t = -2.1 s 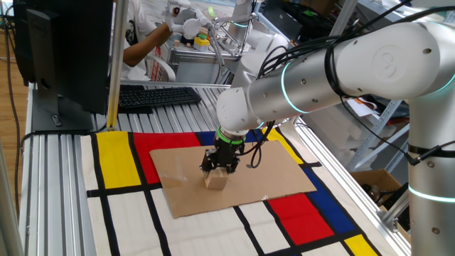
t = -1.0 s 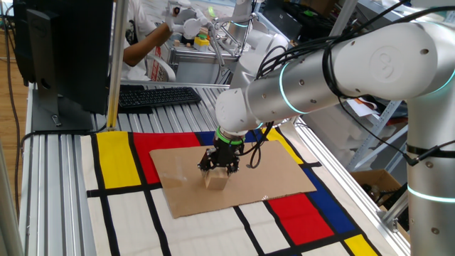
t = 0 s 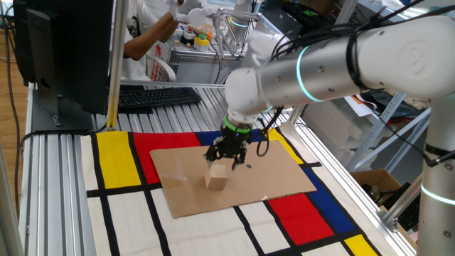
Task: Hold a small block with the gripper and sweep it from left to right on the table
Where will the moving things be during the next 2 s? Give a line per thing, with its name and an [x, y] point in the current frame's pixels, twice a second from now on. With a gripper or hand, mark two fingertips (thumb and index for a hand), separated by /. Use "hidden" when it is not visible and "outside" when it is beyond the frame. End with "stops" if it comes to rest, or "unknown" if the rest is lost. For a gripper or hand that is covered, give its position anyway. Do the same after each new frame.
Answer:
human hand on the left: [178, 4]/[183, 1] [181, 10]/[186, 10] [173, 48]/[182, 55] outside outside
gripper: [213, 167]/[235, 169] [217, 167]/[238, 168] [225, 167]/[237, 166] [236, 166]/[236, 166] [239, 167]/[239, 167]

